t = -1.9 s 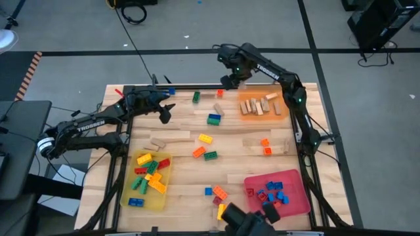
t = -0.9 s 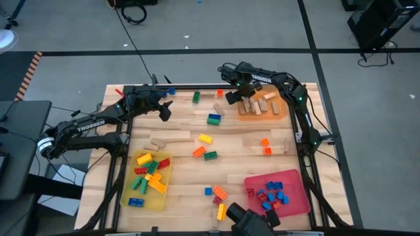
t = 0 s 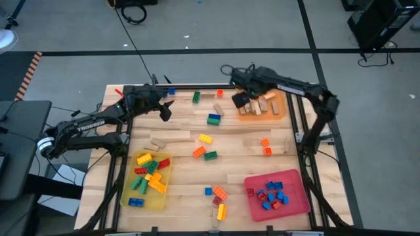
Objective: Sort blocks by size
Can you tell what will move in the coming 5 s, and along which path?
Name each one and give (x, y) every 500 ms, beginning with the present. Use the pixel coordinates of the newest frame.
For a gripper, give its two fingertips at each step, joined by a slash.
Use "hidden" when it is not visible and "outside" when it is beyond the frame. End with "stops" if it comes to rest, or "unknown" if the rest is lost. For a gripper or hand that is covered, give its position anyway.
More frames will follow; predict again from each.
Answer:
robot's left gripper: (169, 94)/(175, 101) (162, 104)/(164, 114) (158, 120)/(157, 130) (160, 128)/(157, 137) (159, 138)/(156, 147) (159, 140)/(156, 148) (160, 139)/(157, 147) (161, 141)/(158, 148) (159, 145)/(158, 148) (161, 143)/(161, 144) (161, 139)/(159, 145)
robot's right gripper: (247, 99)/(254, 95) (262, 113)/(270, 110) (265, 119)/(272, 116) (263, 121)/(270, 117) (262, 117)/(270, 113) (260, 116)/(267, 112) (258, 116)/(265, 112) (255, 117)/(263, 113) (250, 117)/(256, 113) (246, 118)/(252, 115) (242, 115)/(248, 112)

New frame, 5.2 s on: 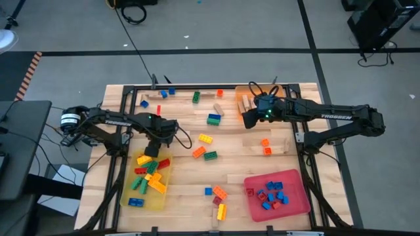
robot's left gripper: (161, 139)/(159, 145) (162, 138)/(161, 144) (163, 138)/(161, 144) (163, 127)/(161, 137) (168, 121)/(166, 131) (164, 118)/(164, 127) (157, 122)/(157, 132) (162, 126)/(162, 136) (160, 133)/(159, 143) (157, 145)/(155, 154) (156, 139)/(155, 148)

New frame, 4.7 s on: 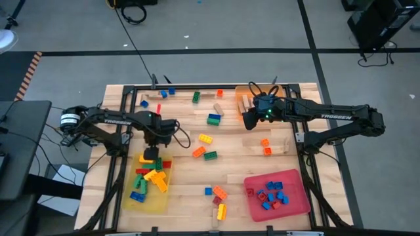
robot's left gripper: (156, 144)/(155, 154) (155, 139)/(152, 149) (155, 132)/(153, 142) (153, 128)/(152, 137) (158, 121)/(156, 131) (156, 121)/(154, 131) (154, 135)/(152, 143) (152, 136)/(150, 144) (153, 132)/(151, 140) (156, 116)/(155, 124) (159, 127)/(157, 135)

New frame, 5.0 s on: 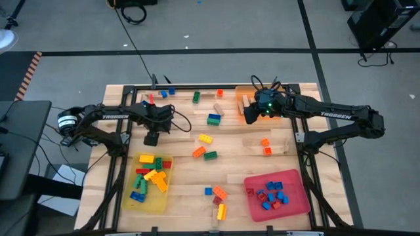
robot's left gripper: (159, 127)/(157, 135) (160, 128)/(157, 136) (159, 128)/(157, 136) (156, 128)/(156, 133) (154, 126)/(154, 130) (148, 131)/(148, 136) (147, 131)/(147, 136) (147, 122)/(150, 129) (144, 122)/(150, 130) (145, 128)/(150, 134) (147, 127)/(150, 130)
robot's right gripper: (243, 109)/(250, 105) (243, 109)/(250, 105) (243, 109)/(250, 105) (243, 109)/(250, 105) (244, 113)/(250, 109) (241, 117)/(247, 114) (238, 115)/(243, 111) stops

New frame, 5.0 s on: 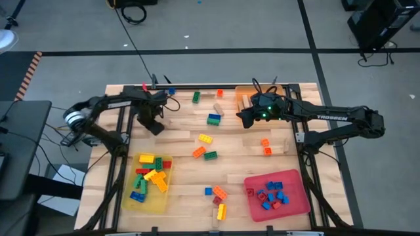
wooden block: hidden hidden (185, 92) (197, 84) (206, 80) (206, 79) (207, 79) (224, 72) hidden hidden hidden
robot's left gripper: (147, 127)/(150, 130) (163, 120)/(165, 122) (186, 92)/(188, 93) (199, 83)/(200, 85) (206, 79)/(208, 82) (207, 78)/(209, 81) (206, 78)/(209, 82) (204, 74)/(209, 81) (201, 82)/(207, 89) (200, 95)/(205, 102) (203, 101)/(208, 109)
robot's right gripper: (236, 115)/(241, 111) (231, 108)/(236, 105) (228, 104)/(232, 100) (210, 103)/(216, 96) (204, 93)/(211, 86) (204, 86)/(211, 81) (205, 84)/(208, 82) (221, 79)/(224, 78) (258, 77)/(260, 76) (258, 101)/(260, 100) (260, 108)/(262, 108)

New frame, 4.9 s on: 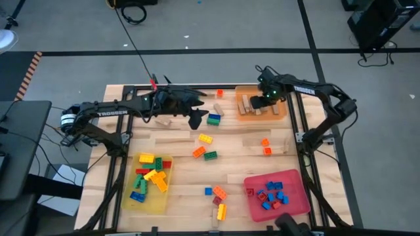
robot's left gripper: (204, 103)/(208, 111) (203, 102)/(207, 110) (201, 106)/(205, 114) (184, 108)/(188, 117) (172, 115)/(173, 123) (172, 118)/(173, 128) (172, 118)/(173, 127) (173, 117)/(173, 126) (173, 116)/(174, 126) stops
robot's right gripper: (260, 107)/(262, 107) (258, 106)/(266, 104) (264, 102)/(273, 100) (260, 116)/(270, 115) (254, 132)/(264, 128) (260, 141)/(270, 138) (260, 145)/(270, 141) (261, 145)/(266, 143) (261, 142)/(267, 141) (266, 182)/(273, 181) (269, 198)/(276, 197)

